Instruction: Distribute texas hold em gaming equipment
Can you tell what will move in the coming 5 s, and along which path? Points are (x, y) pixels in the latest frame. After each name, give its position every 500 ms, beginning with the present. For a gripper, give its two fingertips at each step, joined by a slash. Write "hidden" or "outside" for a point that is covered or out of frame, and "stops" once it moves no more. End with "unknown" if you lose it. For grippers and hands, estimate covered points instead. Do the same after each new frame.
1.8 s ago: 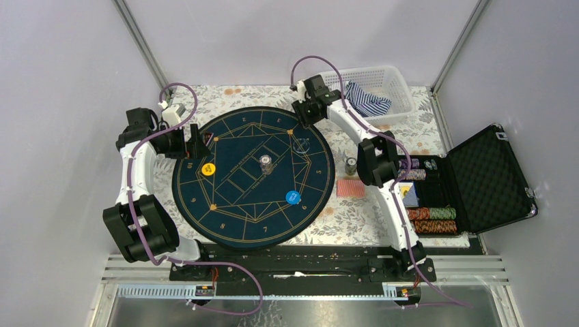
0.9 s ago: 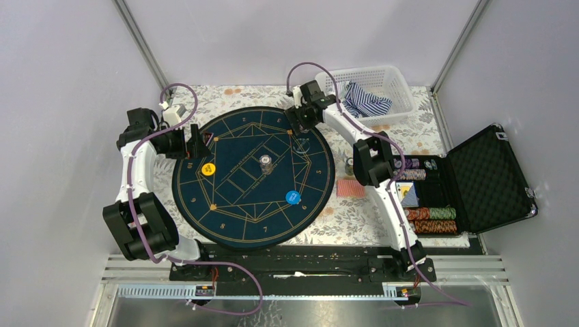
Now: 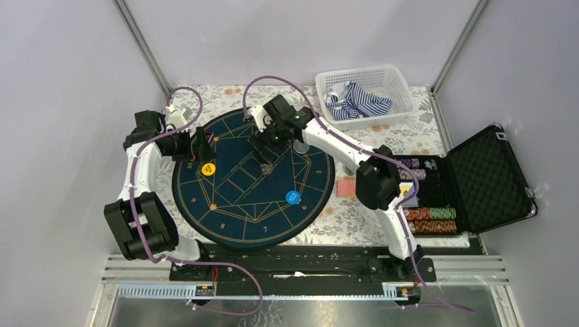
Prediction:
purple and white chip stack: (265, 162) (265, 162) hidden hidden hidden hidden hidden (310, 192) stops
left gripper: (205, 161)/(204, 144) (205, 161)/(204, 144) (205, 161)/(204, 144) (212, 161)/(210, 144) (218, 161)/(216, 144) (218, 161)/(216, 144) (218, 161)/(216, 144) (227, 161)/(227, 144) (248, 163)/(255, 147) (264, 172)/(274, 161) (265, 172)/(273, 163)
right gripper: (254, 148)/(266, 163) (255, 160)/(268, 171) (261, 163)/(268, 168) (284, 177)/(290, 183) (305, 191)/(311, 198) (304, 189)/(310, 195) (306, 191)/(313, 197) (300, 181)/(311, 192) (316, 158)/(324, 174) (331, 157)/(339, 173) (331, 157)/(339, 173)

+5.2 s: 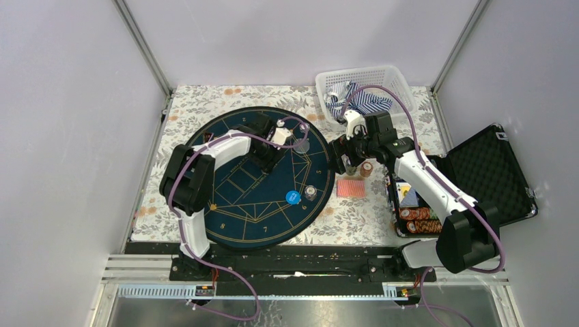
left gripper: (266, 172)/(272, 164) (239, 154)/(242, 146) (191, 170)/(192, 161) (188, 176)/(190, 168) (187, 178)/(189, 170) (187, 172)/(189, 159) (193, 159)/(196, 142) (203, 154)/(209, 138) stops
right gripper: (331, 157)/(339, 173) (331, 157)/(339, 174) (331, 157)/(339, 174) (331, 158)/(339, 175) (331, 159)/(339, 176) (331, 157)/(340, 174) (341, 154)/(350, 171) (356, 157)/(365, 173) (356, 161)/(365, 176) (358, 164)/(365, 175) (361, 167)/(366, 175)

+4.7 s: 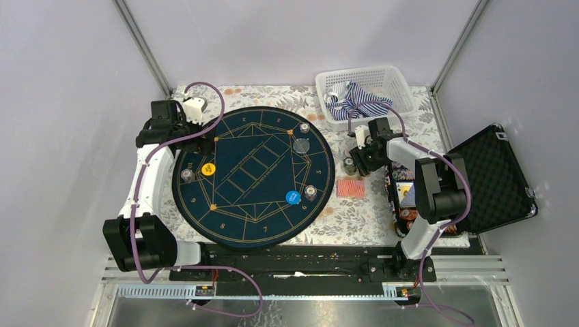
right gripper: (359, 167)/(365, 175) (362, 167)/(367, 175) (345, 142)/(351, 149) (308, 144)/(314, 151) (271, 164)/(278, 170) (263, 172)/(270, 178) (258, 171)/(267, 179) (267, 146)/(279, 159) (334, 135)/(341, 151) (360, 141)/(365, 157) (359, 147)/(365, 162)

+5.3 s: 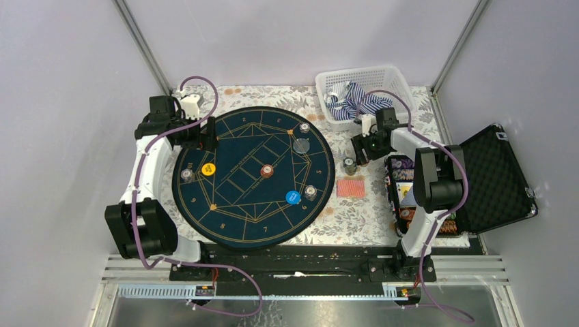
red chip stack: (364, 161) hidden hidden hidden hidden hidden hidden (311, 135) (311, 135) hidden (311, 135)
left gripper: (211, 151)/(212, 134) (211, 151)/(212, 134) (211, 151)/(212, 134) (211, 151)/(212, 134) (211, 151)/(212, 134) (211, 151)/(212, 134) (211, 151)/(212, 134) (211, 151)/(212, 134) (224, 158)/(227, 141) (251, 170)/(258, 155) (265, 177)/(273, 165)
right gripper: (357, 152)/(363, 165) (359, 156)/(364, 164) (354, 126)/(358, 134) (310, 127)/(315, 135) (307, 131)/(312, 137) (305, 129)/(312, 138) (302, 127)/(311, 138) (300, 126)/(310, 139) (296, 132)/(306, 148) (306, 142)/(316, 157) (334, 137)/(340, 154)

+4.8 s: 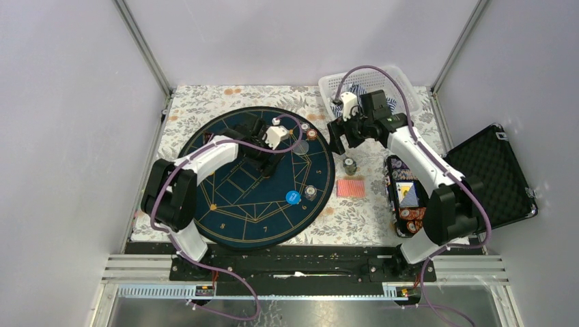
left gripper: (265, 177)/(274, 164) (265, 176)/(272, 167) (271, 184)/(277, 177) (286, 207)/(292, 201) (298, 215)/(303, 208) (300, 212)/(306, 204) (297, 206)/(305, 195) (283, 193)/(294, 180) (268, 182)/(277, 169) (264, 178)/(272, 169) (243, 170)/(247, 163)

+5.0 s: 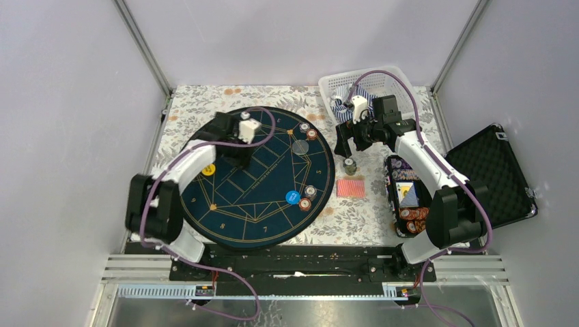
left gripper: (240, 169)/(243, 162) (191, 172)/(192, 163) (188, 163)/(189, 155) (189, 167)/(191, 160) (192, 165)/(194, 151) (206, 151)/(208, 135) (213, 149)/(214, 132) stops
right gripper: (338, 140)/(344, 157) (337, 141)/(343, 158) (337, 141)/(343, 158) (337, 141)/(343, 158) (337, 141)/(343, 158) (342, 142)/(346, 159) (342, 146)/(345, 163) (341, 152)/(344, 168) (342, 155)/(344, 171) (344, 157)/(346, 171) (346, 161)/(347, 171)

